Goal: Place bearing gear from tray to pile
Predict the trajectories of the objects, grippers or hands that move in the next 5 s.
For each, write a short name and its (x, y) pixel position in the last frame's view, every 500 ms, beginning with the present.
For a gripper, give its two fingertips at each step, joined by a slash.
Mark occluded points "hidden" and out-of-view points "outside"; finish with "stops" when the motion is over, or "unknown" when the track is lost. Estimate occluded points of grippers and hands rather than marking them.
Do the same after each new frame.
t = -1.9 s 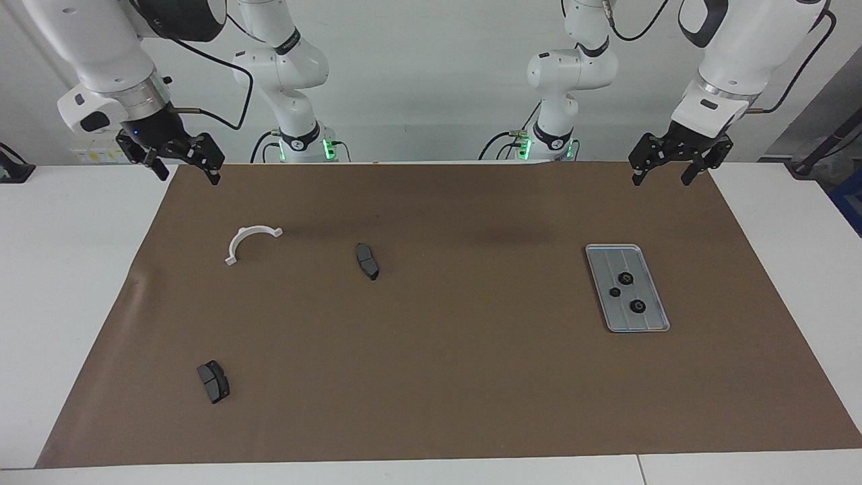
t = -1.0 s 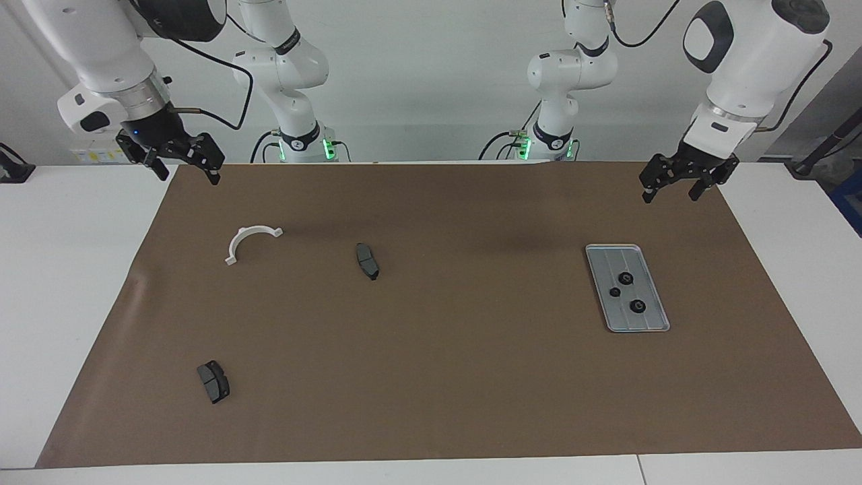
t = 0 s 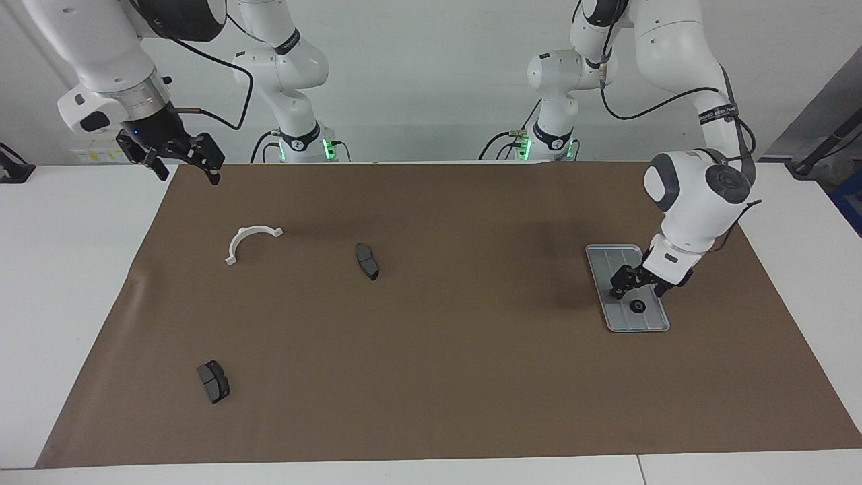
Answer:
black bearing gear: (637, 306) (637, 306) (637, 306) (637, 306) (637, 306) (638, 308) (583, 311) (470, 284) (456, 281) (448, 279) (448, 279)
robot's left gripper: (620, 298)/(657, 295) (623, 299)/(653, 298) (625, 306)/(650, 304) (630, 307)/(651, 305) (633, 307)/(646, 306) (634, 309)/(647, 308) (575, 312)/(588, 310) (463, 286)/(476, 283) (438, 277)/(458, 274) (505, 295)/(539, 286) (600, 294)/(638, 293)
robot's right gripper: (166, 177)/(214, 181) (166, 177)/(214, 181) (166, 177)/(214, 181) (166, 177)/(214, 181) (166, 177)/(214, 181) (166, 177)/(214, 181) (166, 177)/(214, 181) (166, 177)/(214, 181) (166, 177)/(214, 181) (218, 203)/(266, 203) (330, 250)/(373, 250)

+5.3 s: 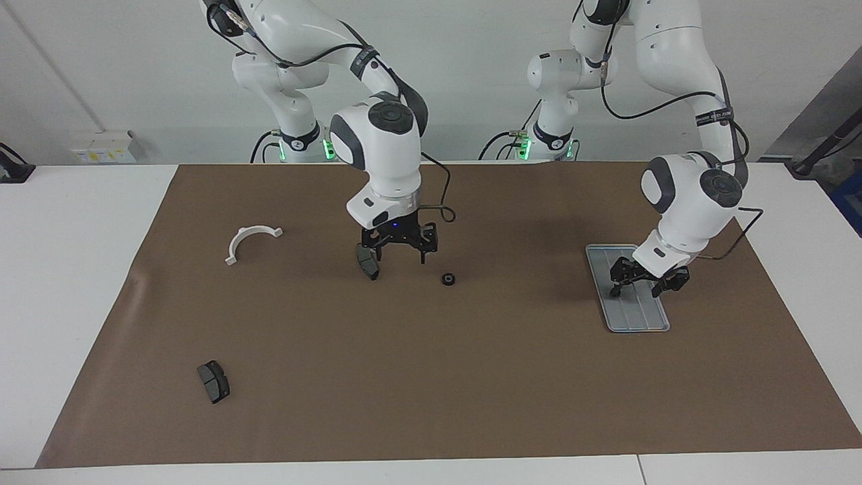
black bearing gear: (448, 279) (448, 279) (448, 279) (448, 279) (448, 279) (442, 282) (423, 281) (270, 305) (248, 308) stops
small black bearing gear: (614, 291) (614, 291) (614, 291) (614, 291) (617, 293) (606, 296) (576, 296) (463, 263) (461, 270) stops
robot's left gripper: (619, 289)/(654, 294) (613, 288)/(638, 293) (605, 288)/(628, 293) (611, 289)/(620, 291) (614, 290)/(624, 293) (602, 296)/(611, 296) (518, 285)/(527, 284) (458, 264)/(468, 263) (449, 264)/(484, 261) (569, 292)/(600, 288) (607, 281)/(637, 279)
robot's right gripper: (377, 258)/(418, 261) (416, 271)/(453, 273) (429, 274)/(464, 275) (436, 275)/(459, 276) (441, 276)/(453, 276) (436, 277)/(447, 278) (361, 277)/(374, 277) (266, 299)/(278, 297) (238, 304)/(250, 302) (238, 306)/(254, 304) (239, 301)/(281, 295)

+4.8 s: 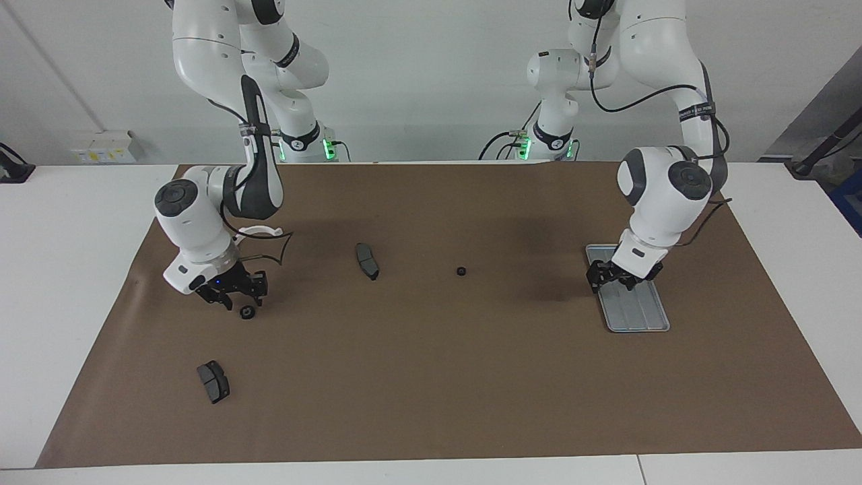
small black bearing gear: (461, 271) (461, 271) (461, 271) (461, 271) (461, 271) (461, 271) (461, 271) (461, 271) (459, 271) (441, 274) (349, 307)
black bearing gear: (625, 278) (625, 278) (625, 278) (625, 278) (622, 279) (624, 280) (631, 282) (613, 283) (604, 284) (587, 283) (498, 266)
robot's left gripper: (606, 286)/(638, 284) (612, 275)/(640, 271) (610, 279)/(636, 273) (614, 280)/(632, 277) (618, 281)/(630, 278) (620, 282)/(632, 280) (628, 284)/(642, 282) (604, 285)/(617, 283) (600, 286)/(613, 283) (583, 285)/(597, 282) (488, 267)/(502, 267)
robot's right gripper: (225, 307)/(263, 302) (322, 277)/(362, 274) (403, 255)/(442, 254) (437, 261)/(472, 261) (449, 271)/(471, 271) (451, 271)/(469, 271) (454, 271)/(467, 271) (454, 271)/(467, 271) (455, 271)/(464, 271) (437, 274)/(447, 275) (340, 307)/(351, 308)

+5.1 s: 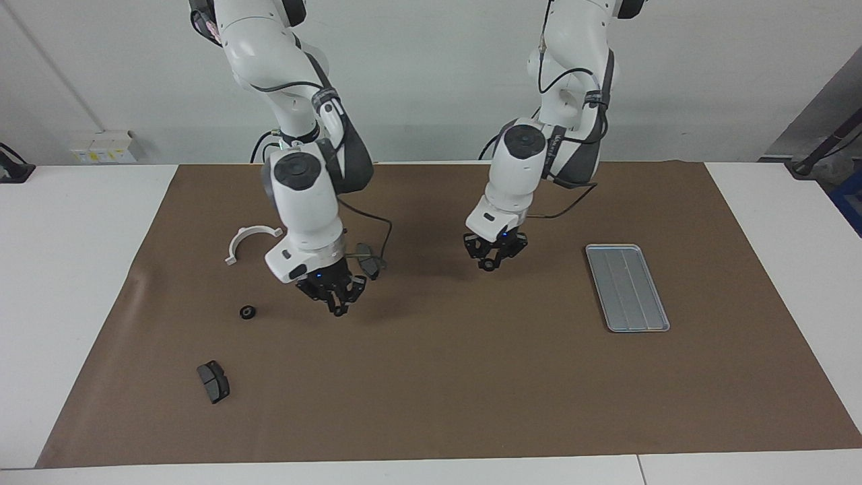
small black bearing gear: (338, 311) (290, 327) (283, 338) (287, 346) stops
black bearing gear: (488, 264) (457, 274) stops
robot's left gripper: (478, 266)/(492, 266) (449, 277)/(463, 277) (458, 282)/(495, 280) (605, 236)/(646, 230) (661, 213)/(703, 208) (655, 213)/(698, 209) stops
robot's right gripper: (329, 310)/(340, 311) (279, 333)/(289, 332) (281, 342)/(291, 342) (271, 343)/(302, 343) (307, 304)/(348, 303) (401, 260)/(441, 261) (434, 266)/(470, 267) (437, 274)/(471, 274) (443, 278)/(474, 275) stops

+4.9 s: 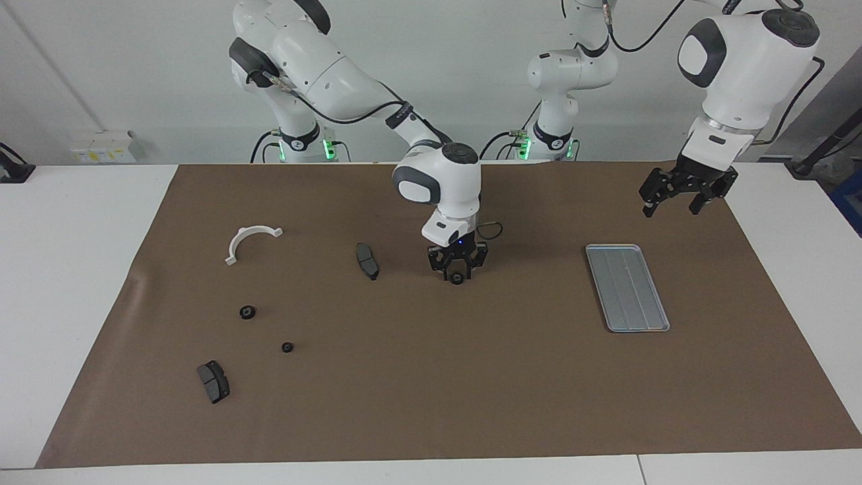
black bearing gear: (457, 278) (457, 278) (453, 281) (420, 280) (348, 284) (281, 295) stops
robot's right gripper: (447, 279)/(467, 278) (451, 280)/(464, 279) (448, 283)/(461, 282) (402, 281)/(417, 282) (302, 290)/(318, 289) (275, 296)/(290, 294) (275, 295)/(293, 293) (246, 292)/(287, 290) (191, 249)/(238, 252) (155, 181)/(204, 186) (165, 181)/(212, 186)

